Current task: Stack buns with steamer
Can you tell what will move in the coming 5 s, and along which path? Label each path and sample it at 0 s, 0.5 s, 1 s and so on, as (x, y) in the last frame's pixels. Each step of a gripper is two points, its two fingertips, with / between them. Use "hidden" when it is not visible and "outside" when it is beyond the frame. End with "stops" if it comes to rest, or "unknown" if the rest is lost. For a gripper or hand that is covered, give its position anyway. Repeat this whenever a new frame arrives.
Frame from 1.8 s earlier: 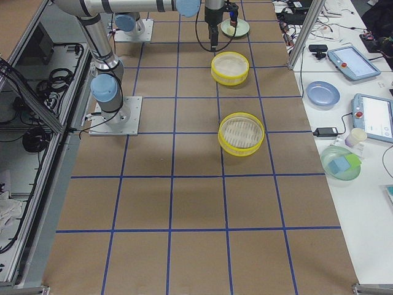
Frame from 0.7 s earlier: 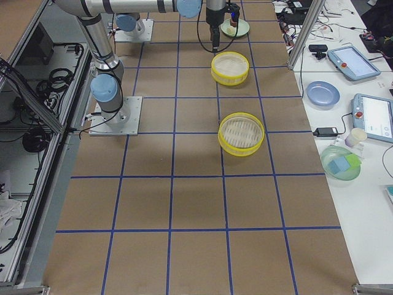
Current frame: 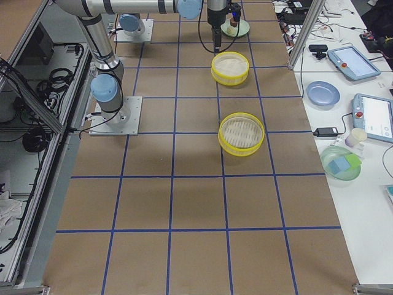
white bun: (231, 29) (231, 29) (231, 29) (232, 28) (234, 25) (240, 25) (243, 32) (237, 48) (234, 55) (232, 56) (231, 58)
robot's left gripper: (228, 7)/(228, 15) (231, 18)/(230, 25) (232, 23)/(231, 29) (232, 26)/(231, 30) (233, 26)/(233, 27) (243, 18)/(243, 19) (245, 30)/(246, 30) (239, 47)/(240, 47) (229, 52)/(235, 53) (233, 37)/(242, 40) (235, 10)/(239, 16)
robot's right gripper: (215, 41)/(217, 53) (216, 41)/(217, 53) (215, 44)/(217, 55) (216, 45)/(217, 56) (216, 45)/(218, 56) (217, 45)/(218, 56) (217, 46)/(218, 57) (218, 44)/(218, 56) (218, 42)/(218, 54) (220, 41)/(220, 53) (235, 61)/(236, 74)

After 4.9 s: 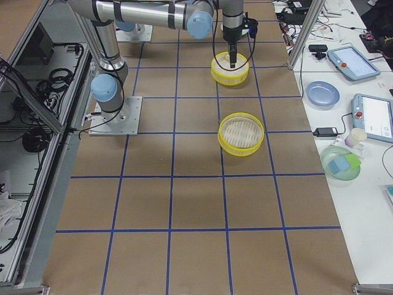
brown bun: hidden (233, 23) (233, 23) (233, 23) (233, 23) (235, 18) (235, 11) hidden hidden hidden hidden
yellow steamer basket: (241, 134) (241, 134) (241, 134) (241, 134) (241, 134) (243, 129) (246, 109) (243, 80) (236, 54) (229, 57) (229, 58)
robot's left gripper: (236, 12)/(240, 18) (236, 3)/(235, 12) (239, 12)/(236, 20) (237, 19)/(232, 27) (235, 21)/(233, 25) (236, 19)/(236, 20) (237, 11)/(237, 12) (231, 0)/(231, 1) outside stops
robot's right gripper: (232, 55)/(233, 68) (249, 108)/(252, 122) (248, 137)/(251, 150) (244, 145)/(246, 156) (242, 148)/(244, 154) (245, 148)/(245, 149) (248, 125)/(248, 126) (243, 89)/(243, 90) (231, 64)/(230, 65) (222, 66)/(221, 67) (222, 67)/(222, 68)

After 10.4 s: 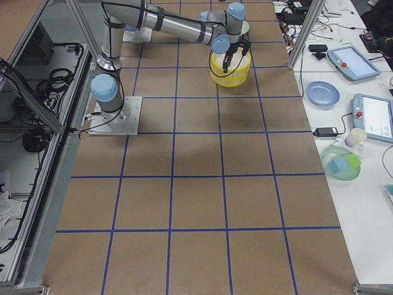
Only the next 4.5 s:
brown bun: hidden hidden (233, 13) (234, 27) (235, 45) (238, 52) (240, 60) (241, 63) stops
robot's left gripper: outside outside (233, 9)/(234, 9) (238, 30)/(239, 30) (233, 44)/(238, 45) (229, 41)/(238, 42) (227, 39)/(236, 42) (230, 25)/(237, 29) outside/(230, 3) outside
robot's right gripper: (228, 66)/(226, 72) (227, 47)/(224, 58) (214, 32)/(213, 44) (212, 35)/(214, 47) stops

